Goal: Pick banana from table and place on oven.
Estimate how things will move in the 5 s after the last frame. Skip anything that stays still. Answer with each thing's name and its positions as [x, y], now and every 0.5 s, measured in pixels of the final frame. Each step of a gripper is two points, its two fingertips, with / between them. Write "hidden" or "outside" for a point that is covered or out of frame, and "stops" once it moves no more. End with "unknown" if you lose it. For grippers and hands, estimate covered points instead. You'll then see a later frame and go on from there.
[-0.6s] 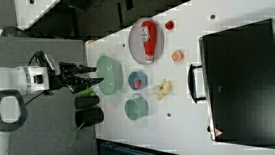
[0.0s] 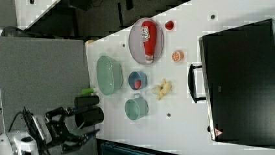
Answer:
yellow plush peeled banana: [163, 89] [163, 89] [163, 89] [163, 89] [163, 89] [158, 87] [150, 85] [113, 79] [129, 84] [195, 91] [207, 92]
black two-finger gripper: [84, 109]/[100, 130] [111, 100]/[124, 119] [138, 92]/[149, 108] [156, 87]/[165, 101] [161, 86]/[170, 98] [156, 86]/[164, 94] [148, 86]/[156, 90] [110, 81]/[121, 85] [123, 86]/[138, 93] [178, 88]/[191, 100] [159, 82]/[173, 97]

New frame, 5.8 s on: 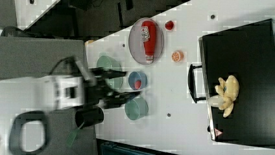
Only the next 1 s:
black two-finger gripper: [127, 73]/[141, 92] [83, 83]/[93, 104] [84, 92]/[95, 113]

